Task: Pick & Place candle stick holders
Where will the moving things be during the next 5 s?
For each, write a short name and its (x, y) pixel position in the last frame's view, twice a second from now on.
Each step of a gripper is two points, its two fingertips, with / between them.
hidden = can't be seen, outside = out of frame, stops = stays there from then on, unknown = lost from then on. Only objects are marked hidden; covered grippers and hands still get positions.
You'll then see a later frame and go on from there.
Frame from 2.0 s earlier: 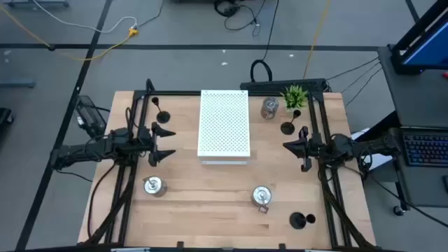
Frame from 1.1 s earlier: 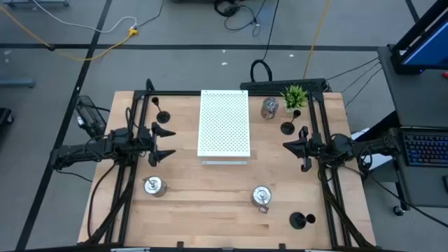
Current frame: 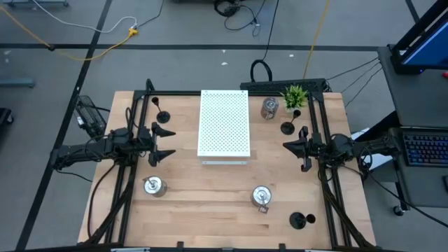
robot's left gripper: (177, 135)/(176, 151) (177, 135)/(176, 151) (177, 135)/(176, 151) (174, 129)/(173, 148) (162, 112)/(164, 130) (163, 95)/(175, 110) (160, 75)/(175, 86) (146, 85)/(163, 93) (143, 95)/(160, 97) (142, 96)/(160, 97) (140, 96)/(158, 97)

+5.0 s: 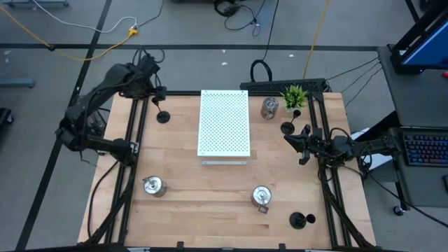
robot's left gripper: (140, 96)/(158, 97) (137, 97)/(156, 100) (136, 98)/(154, 102) (136, 97)/(154, 103) (136, 97)/(154, 102) (138, 98)/(156, 103) (142, 99)/(159, 104) (144, 99)/(156, 102) (151, 97)/(154, 98) (155, 101)/(156, 101) (156, 100)/(157, 100)

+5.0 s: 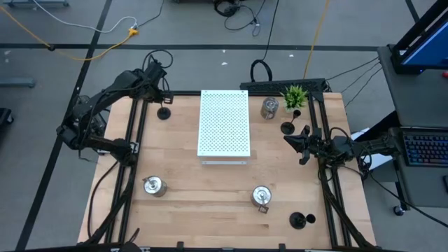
black candlestick holder: (162, 106) (157, 99) (166, 84) (181, 76) (190, 80) (206, 86) (223, 97) (231, 107) (237, 111) (241, 115) (243, 117)
robot's left gripper: (156, 100)/(157, 100) (155, 99)/(155, 99) (157, 80)/(157, 80) (170, 72)/(170, 72) (176, 75)/(176, 75) (189, 79)/(189, 79) (208, 90)/(208, 90) (216, 99)/(216, 99) (220, 103)/(220, 103) (226, 109)/(226, 109) (227, 109)/(227, 109)
robot's right gripper: (283, 138)/(283, 138) (283, 138)/(283, 138) (283, 138)/(283, 138) (283, 138)/(283, 138) (286, 133)/(286, 133) (292, 126)/(292, 126) (282, 118)/(282, 117) (254, 113)/(258, 106) (234, 116)/(240, 105) stops

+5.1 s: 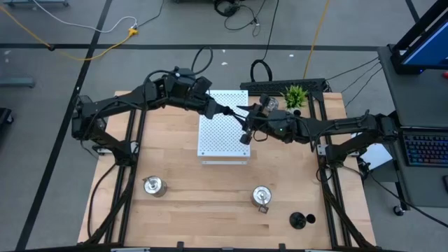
black candlestick holder: (243, 116) (245, 117) (246, 115) (245, 109) (244, 99) (242, 93) (238, 92) stops
robot's left gripper: (227, 109)/(227, 109) (230, 111)/(230, 111) (229, 107)/(230, 107) (226, 100)/(229, 104) (201, 97)/(207, 103) (198, 96)/(204, 103) (184, 97)/(187, 104) (177, 105)/(180, 113) (180, 114)/(183, 123) (181, 118)/(183, 126) (181, 122)/(183, 130)
robot's right gripper: (233, 114)/(237, 107) (234, 112)/(235, 110) (235, 110)/(235, 110) (237, 105)/(237, 105) (237, 92)/(237, 92) (238, 84)/(238, 84) (233, 83)/(234, 83) (235, 80)/(236, 80) stops

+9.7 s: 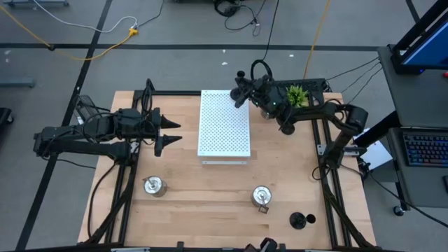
robot's right gripper: (236, 78)/(237, 77) (237, 79)/(238, 78) (236, 80)/(238, 78) (236, 81)/(238, 79) (236, 81)/(238, 80) (234, 83)/(239, 79) (233, 86)/(241, 80) (241, 92)/(249, 84) (245, 104)/(252, 95) (267, 105)/(275, 96) (282, 112)/(289, 104)

